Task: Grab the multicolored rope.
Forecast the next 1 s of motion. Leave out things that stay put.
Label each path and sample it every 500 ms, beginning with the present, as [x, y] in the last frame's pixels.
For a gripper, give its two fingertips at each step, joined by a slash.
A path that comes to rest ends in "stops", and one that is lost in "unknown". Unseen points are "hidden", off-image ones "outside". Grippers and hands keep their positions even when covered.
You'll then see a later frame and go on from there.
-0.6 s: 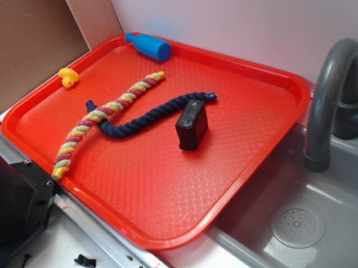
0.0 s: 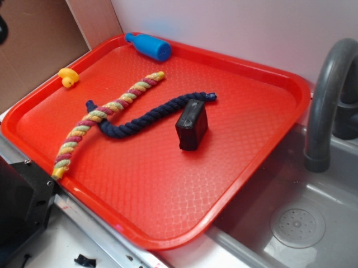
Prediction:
robot's right gripper: outside/[1, 29] [23, 78]/[52, 85] [58, 125]/[88, 137]

